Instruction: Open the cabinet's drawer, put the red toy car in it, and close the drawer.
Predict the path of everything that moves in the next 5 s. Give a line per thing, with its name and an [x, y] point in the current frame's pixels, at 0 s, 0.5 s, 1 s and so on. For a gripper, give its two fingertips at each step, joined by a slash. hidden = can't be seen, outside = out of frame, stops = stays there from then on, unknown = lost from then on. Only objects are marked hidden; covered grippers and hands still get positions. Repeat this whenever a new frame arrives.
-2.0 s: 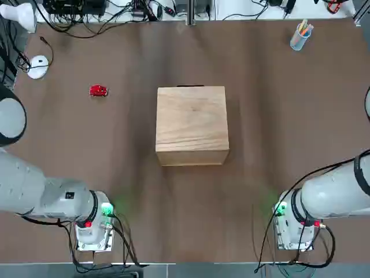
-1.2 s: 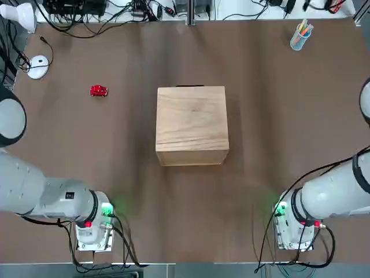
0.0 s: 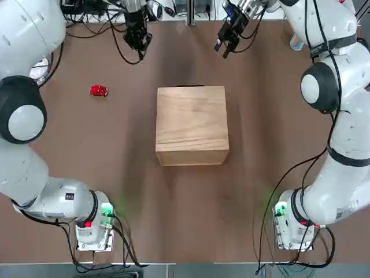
left gripper: [141, 60]/[142, 58] [157, 78]/[159, 77] [163, 85]/[165, 85] [164, 89]/[165, 89] stops
right gripper: [216, 50]/[224, 58] [210, 52]/[214, 60] [204, 63]/[205, 71] [201, 71]/[203, 81] [199, 78]/[200, 87] [198, 82]/[199, 90] [197, 83]/[199, 91] [196, 84]/[198, 92] [195, 85]/[197, 92] [196, 85]/[197, 90] [196, 86]/[197, 88]

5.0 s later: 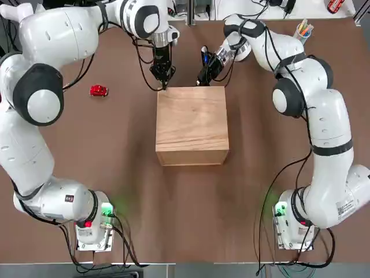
wooden drawer with black handle: hidden hidden hidden [191, 114] [191, 107] [191, 101] [191, 98] [190, 95] stops
left gripper: [164, 89]/[165, 89] [164, 89]/[165, 89] [164, 89]/[165, 89] [164, 89]/[165, 89] [164, 89]/[165, 89] [164, 89]/[165, 89] [164, 89]/[165, 89] [164, 89]/[165, 89] [162, 86]/[164, 85] [158, 78]/[160, 77] [134, 65]/[144, 60]
right gripper: [196, 86]/[197, 88] [196, 86]/[197, 89] [196, 86]/[197, 88] [195, 82]/[196, 85] [195, 75]/[196, 77] [194, 69]/[195, 72] [193, 65]/[195, 70] [192, 61]/[195, 68] [193, 55]/[196, 64] [196, 46]/[200, 60] [231, 40]/[239, 47]

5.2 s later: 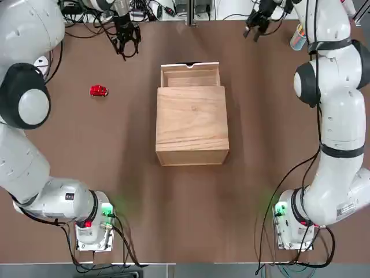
red toy car: [99, 91] [99, 91] [99, 91] [99, 91] [99, 91] [99, 88] [108, 69] [133, 55] [161, 60] [172, 74] [180, 80]
left gripper: [125, 60]/[138, 53] [102, 66]/[112, 51] [92, 82]/[100, 67] [92, 91]/[99, 77] [95, 96]/[99, 84] [96, 94]/[99, 84] [105, 74]/[109, 65] [130, 61]/[134, 52] [158, 66]/[161, 57] [170, 79]/[172, 70] [179, 84]/[180, 75]
right gripper: [245, 37]/[255, 42] [266, 34]/[279, 36] [277, 27]/[292, 27] outside outside outside outside outside outside [302, 5]/[324, 5] [298, 8]/[319, 8]

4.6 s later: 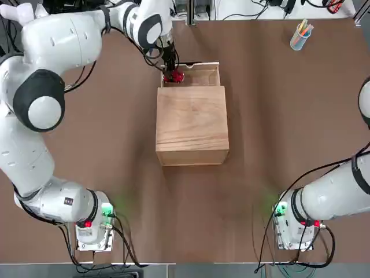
red toy car: [173, 77] [182, 81] [183, 82] [184, 84] [184, 84] [184, 84] [184, 84] [184, 84] [185, 86] hidden hidden
wooden drawer with black handle: [190, 93] [190, 93] [190, 93] [190, 93] [190, 93] [190, 93] [190, 93] [191, 93] [191, 94] [191, 102] [191, 113]
left gripper: [172, 82]/[174, 73] [180, 85]/[182, 76] [180, 86]/[183, 74] [180, 87]/[183, 73] [166, 68]/[172, 52] [142, 53]/[153, 37] [106, 37]/[123, 21] [75, 23]/[93, 10] outside outside outside
right gripper: [302, 5]/[324, 5] [297, 9]/[318, 9] [268, 21]/[286, 23] [238, 33]/[254, 37] [226, 36]/[236, 42] [216, 41]/[221, 46] [208, 49]/[209, 51] [206, 60]/[208, 62] [207, 64]/[208, 66] [207, 72]/[209, 73] [207, 82]/[210, 82]

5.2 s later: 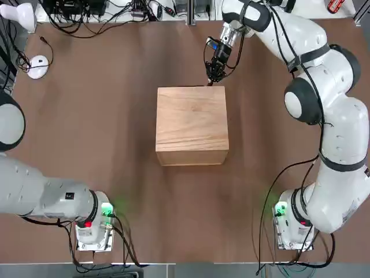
right gripper: [208, 86]/[210, 86] [209, 82]/[214, 85] [223, 67]/[233, 73] [251, 40]/[265, 47] [271, 24]/[286, 30] outside outside outside outside outside outside

